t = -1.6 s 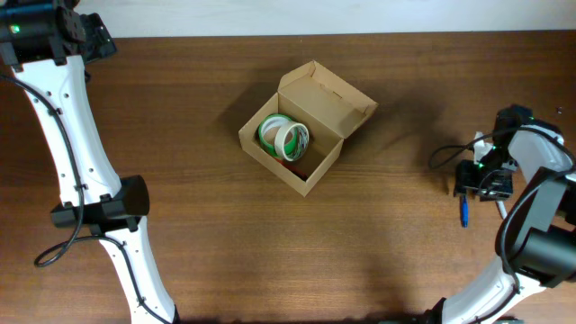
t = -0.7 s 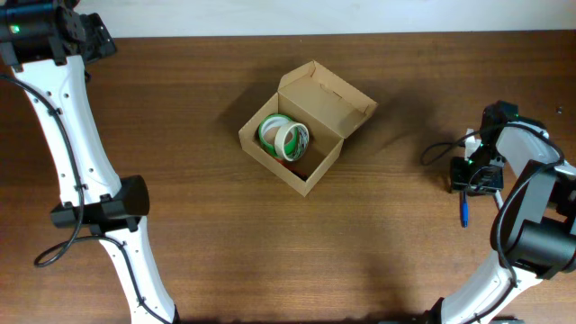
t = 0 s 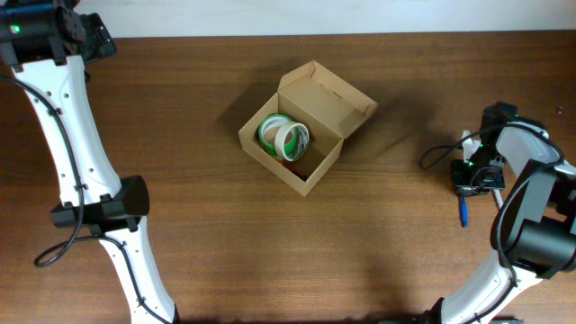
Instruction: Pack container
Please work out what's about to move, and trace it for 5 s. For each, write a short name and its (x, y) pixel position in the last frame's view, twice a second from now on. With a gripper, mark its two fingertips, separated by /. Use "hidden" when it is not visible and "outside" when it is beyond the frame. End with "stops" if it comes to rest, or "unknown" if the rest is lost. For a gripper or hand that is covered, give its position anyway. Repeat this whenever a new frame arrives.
blue pen: (462, 195) (468, 156) (447, 115) (332, 87) (289, 123) (275, 141) (277, 156) hidden hidden hidden hidden
robot's right gripper: (461, 195)/(462, 195) (453, 182)/(453, 182) (454, 94)/(454, 94) (319, 79)/(319, 79) (284, 123)/(284, 122) (274, 137)/(274, 136) (274, 159)/(281, 153) (289, 137)/(299, 129) (444, 83)/(466, 76) (510, 161)/(534, 161) (482, 182)/(503, 182)

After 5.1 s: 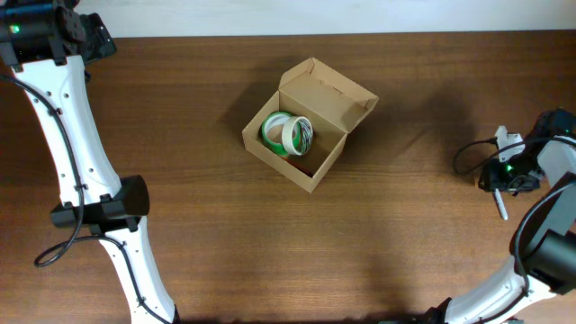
white marker with black cap: (495, 191) (494, 191) (498, 172) (433, 94) (350, 93) (279, 139) (281, 143) (283, 146) hidden hidden hidden
robot's left gripper: (43, 67)/(96, 46) (43, 67)/(96, 46) (43, 67)/(96, 46) (43, 67)/(96, 46) (43, 67)/(96, 46) (43, 67)/(96, 46) (43, 67)/(96, 46) (43, 67)/(96, 46) (43, 67)/(96, 46) (43, 67)/(96, 46) (83, 48)/(113, 34)
robot's right gripper: (480, 185)/(500, 185) (490, 189)/(494, 189) (491, 175)/(491, 175) (475, 50)/(475, 50) (307, 101)/(307, 101) (274, 133)/(274, 132) (279, 140)/(279, 140) (284, 152)/(284, 151) (281, 154)/(290, 144) (355, 58)/(374, 45) (474, 98)/(484, 100)

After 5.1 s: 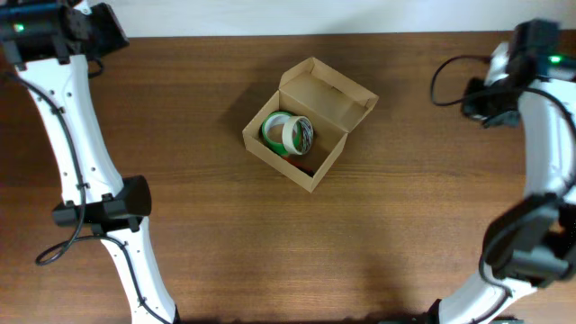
cardboard box with lid: (310, 124) (310, 124) (307, 120) (305, 118) (305, 118) (306, 116) (314, 113) stops
green tape roll: (280, 132) (280, 132) (279, 132) (277, 131) (279, 132) (283, 134) (292, 136) stops
cream masking tape roll: (298, 135) (298, 135) (297, 134) (296, 132) (297, 132) (301, 132) (310, 130) stops
robot's left gripper: (98, 47)/(123, 35) (168, 100)/(182, 96) (203, 111)/(218, 109) (213, 118)/(226, 116) (243, 148)/(251, 148) (247, 156)/(252, 156) (256, 162)/(261, 162) (220, 138)/(227, 136) (235, 101)/(236, 100) (258, 108)/(258, 108) (262, 99)/(262, 99)
robot's right gripper: (462, 113)/(468, 115) (397, 119)/(397, 119) (366, 104)/(366, 104) (359, 98)/(359, 98) (358, 96)/(358, 96) (351, 86)/(351, 86) (349, 79)/(349, 79) (375, 96)/(375, 96) (380, 97)/(380, 97) (373, 93)/(373, 93) (356, 87)/(356, 87)

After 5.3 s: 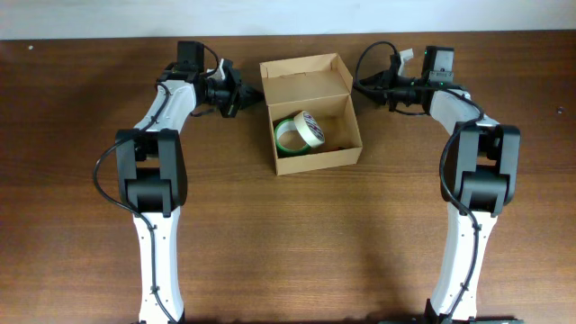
cardboard box with lid: (311, 113) (311, 112) (312, 105) (315, 101) (317, 102) (318, 111) (319, 127) (318, 133) stops
robot's left gripper: (264, 95)/(264, 95) (269, 92)/(269, 92) (270, 75)/(270, 75) (282, 65)/(282, 65) (289, 48)/(289, 48) (292, 56)/(292, 56) (292, 81)/(292, 81) (291, 106)/(291, 106) (285, 105)/(285, 105) (281, 122)/(281, 122) (277, 129)/(277, 129)
robot's right gripper: (355, 84)/(355, 84) (348, 82)/(348, 82) (342, 76)/(342, 76) (352, 61)/(352, 61) (354, 49)/(354, 49) (345, 44)/(345, 44) (351, 62)/(351, 62) (372, 91)/(372, 91) (366, 118)/(366, 118) (362, 140)/(362, 140) (360, 141)/(360, 141)

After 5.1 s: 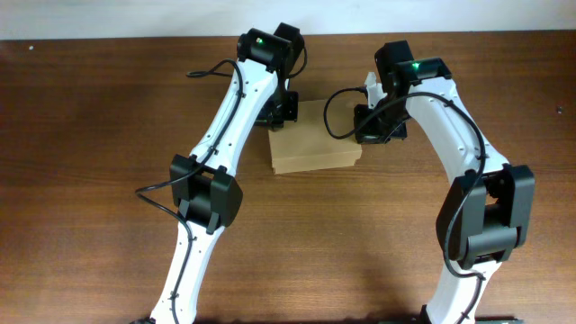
robot's left gripper: (277, 129)/(277, 129) (248, 89)/(249, 89) (139, 37)/(147, 36) (42, 30)/(117, 13) stops
robot's right gripper: (360, 141)/(360, 141) (379, 92)/(379, 92) (455, 40)/(455, 40) outside (473, 17)/(542, 14) (466, 42)/(532, 41) (507, 72)/outside (435, 189)/(494, 182) (405, 200)/(455, 190) (408, 189)/(462, 177) (403, 191)/(453, 180)

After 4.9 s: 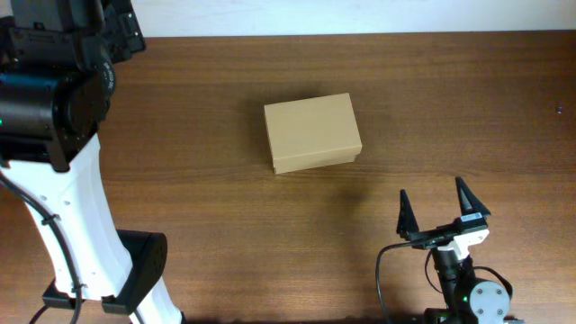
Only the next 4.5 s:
robot's left gripper: (40, 31)/(114, 13) (40, 31)/(114, 13) (40, 31)/(114, 13) outside outside (42, 140)/(88, 107) (69, 204)/(108, 181) (105, 195)/(146, 177) (111, 199)/(153, 182) (118, 201)/(160, 186)
robot's right gripper: (404, 190)/(455, 179) (395, 199)/(441, 189) stops

